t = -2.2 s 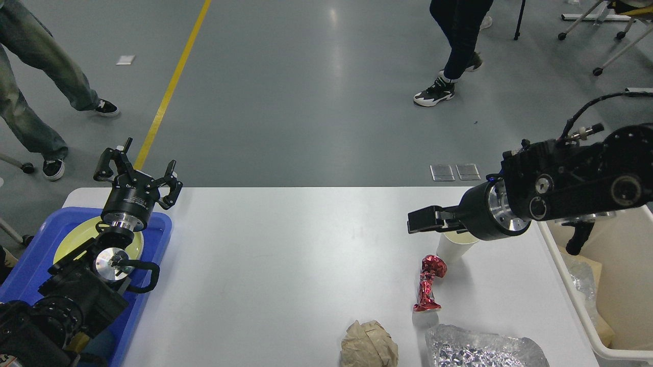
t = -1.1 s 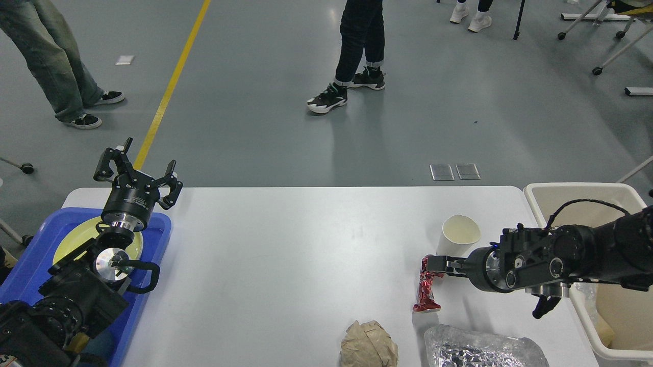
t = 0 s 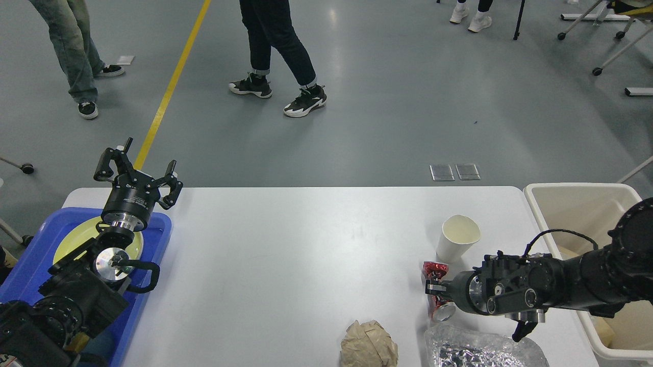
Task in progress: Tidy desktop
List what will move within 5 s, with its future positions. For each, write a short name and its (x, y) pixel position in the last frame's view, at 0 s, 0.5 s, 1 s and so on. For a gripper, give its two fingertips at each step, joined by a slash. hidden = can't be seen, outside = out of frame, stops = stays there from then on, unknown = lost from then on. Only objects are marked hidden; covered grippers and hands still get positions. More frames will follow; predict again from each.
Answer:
crushed red can: (438, 290) (431, 251) (423, 199) (493, 184) (594, 185) hidden hidden hidden hidden hidden hidden
robot's right gripper: (429, 284)/(429, 284) (435, 270)/(435, 270) (413, 188)/(413, 188) (479, 173)/(479, 173) (605, 179)/(605, 179) (587, 198)/(632, 212) (545, 139)/(584, 154) (394, 156)/(433, 167) (377, 262)/(420, 260) (425, 217)/(465, 226) (460, 215)/(498, 231)

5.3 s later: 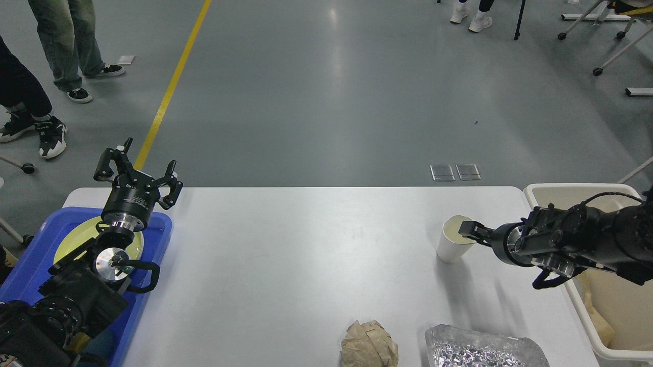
white paper cup: (457, 238) (464, 238) (473, 237) (441, 185) (418, 212) (538, 163) (616, 192) hidden hidden hidden hidden
robot's right gripper: (468, 232)/(490, 241) (484, 240)/(484, 240) (481, 244)/(481, 244) (452, 181)/(452, 181) (425, 209)/(425, 209) (564, 154)/(564, 154) (618, 187)/outside (609, 193)/outside (570, 119)/(608, 142) (420, 152)/(462, 153) (432, 263)/(476, 257)

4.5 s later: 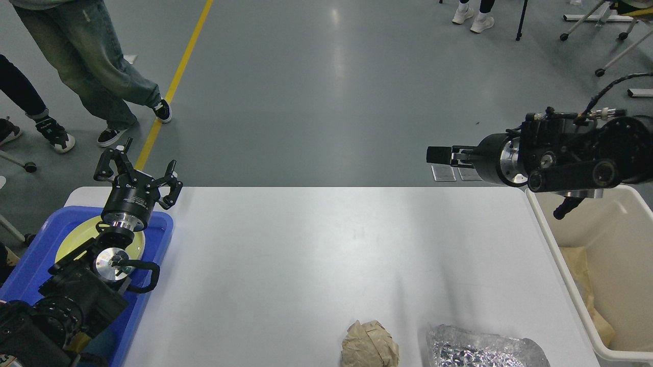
silver foil sheet: (486, 353) (486, 353) (486, 353) (486, 353) (486, 353) (489, 335) (473, 263) (378, 176) (421, 181) (575, 142) (582, 201)
robot's right gripper: (421, 152)/(463, 152) (432, 263)/(475, 257) (512, 345)/(559, 349) (527, 366)/outside (536, 362)/(536, 362) (536, 357)/(536, 357) (516, 214)/(516, 214) (403, 165)/(403, 165) (472, 160)/(472, 160) (626, 172)/(626, 172) (642, 181)/outside

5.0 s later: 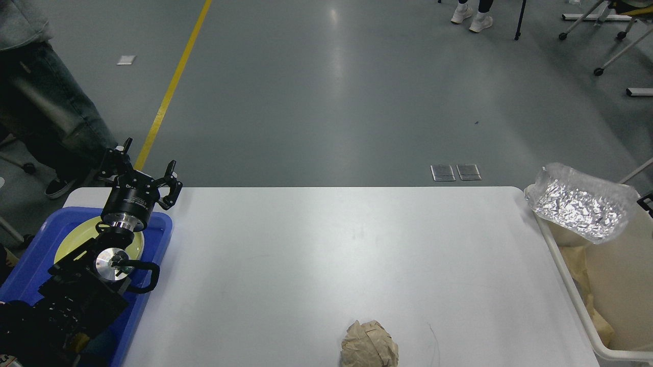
silver foil sheet: (583, 203) (553, 228) (553, 228) (553, 228) hidden (553, 228) stops
crumpled brown paper: (369, 347) (369, 347) (369, 347) (369, 347) (369, 347) (369, 347) (369, 347) (369, 347) (382, 338) (375, 330) (398, 279)
robot's right gripper: (642, 181)/outside (623, 132)/(652, 160) (515, 52)/(541, 79) (402, 145)/(439, 156) (395, 255)/(433, 257) (394, 327)/(433, 333) (345, 341)/(382, 355) (346, 340)/(384, 354) (356, 339)/(388, 349) (370, 341)/(370, 341) (395, 286)/(395, 286)

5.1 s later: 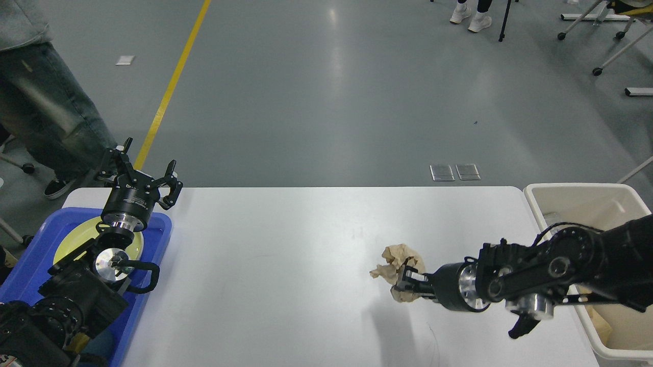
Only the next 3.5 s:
crumpled brown paper: (401, 272) (421, 234) (555, 222) (610, 218) hidden hidden hidden hidden
robot's right gripper: (399, 270)/(399, 270) (434, 241)/(434, 241) (582, 209)/(624, 228) (588, 222)/(627, 244) (523, 135)/(554, 158) (471, 60)/(472, 101) (463, 76)/(438, 114) unknown

